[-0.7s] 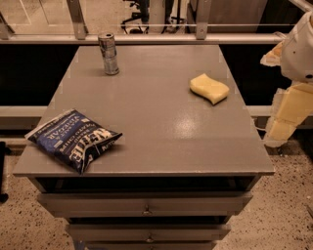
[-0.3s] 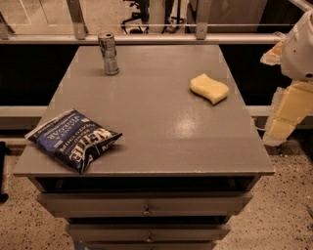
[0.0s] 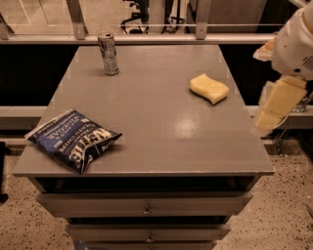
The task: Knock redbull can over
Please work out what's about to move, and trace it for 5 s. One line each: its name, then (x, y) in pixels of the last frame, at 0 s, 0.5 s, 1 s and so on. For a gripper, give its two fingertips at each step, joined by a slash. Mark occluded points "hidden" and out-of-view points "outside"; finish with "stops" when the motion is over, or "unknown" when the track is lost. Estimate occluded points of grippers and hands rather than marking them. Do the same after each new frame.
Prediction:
silver Red Bull can: (109, 54) (109, 54) (109, 54) (109, 54) (109, 54) (109, 54) (109, 54) (109, 54) (109, 53) (112, 52) (124, 47)
robot gripper with yellow fingers: (259, 132)/(255, 55) (206, 102)/(212, 44) (180, 90)/(191, 41) (167, 87)/(180, 42) (154, 84)/(169, 43) (130, 75)/(143, 43) (114, 68)/(126, 43) (101, 63)/(112, 42) (95, 60)/(104, 44) (97, 56)/(103, 48) (112, 51)/(116, 44)

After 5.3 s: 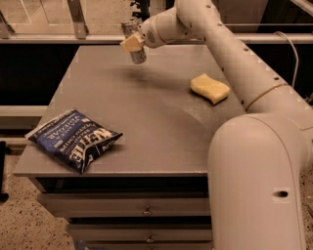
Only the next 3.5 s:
silver Red Bull can: (134, 42) (147, 50) (154, 61) (149, 67) (144, 73) (145, 77) stops
robot gripper with yellow fingers: (122, 46)/(126, 41) (138, 58)/(140, 50) (147, 71)/(148, 62) (141, 80)/(143, 70) (136, 89)/(138, 77) (135, 95)/(142, 63) (138, 93)/(145, 60) (141, 90)/(148, 58)

